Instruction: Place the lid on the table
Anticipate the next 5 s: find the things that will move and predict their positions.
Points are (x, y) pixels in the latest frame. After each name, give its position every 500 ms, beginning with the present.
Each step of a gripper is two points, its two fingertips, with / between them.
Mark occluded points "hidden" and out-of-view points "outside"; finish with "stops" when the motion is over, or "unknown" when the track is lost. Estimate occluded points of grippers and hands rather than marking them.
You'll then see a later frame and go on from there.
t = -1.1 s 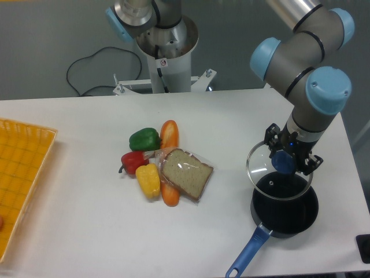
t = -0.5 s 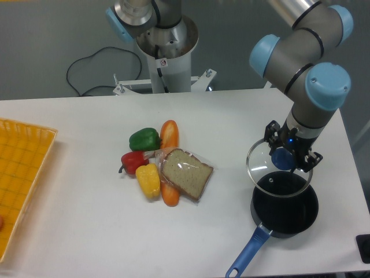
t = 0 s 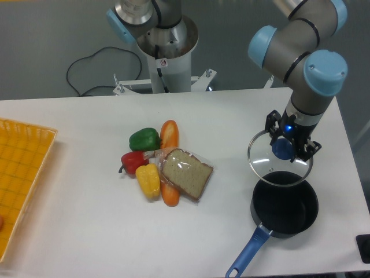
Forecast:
glass lid with blue knob: (280, 158) (282, 146) (287, 136) (291, 132) (289, 133) (289, 137) (290, 140) (291, 142) stops
gripper: (292, 158)/(276, 145) (293, 145)/(279, 132) (297, 136)/(284, 123) (302, 132)/(289, 120) (298, 134)/(286, 122) (298, 137)/(286, 125) (301, 141)/(288, 129) (301, 143)/(289, 131) stops

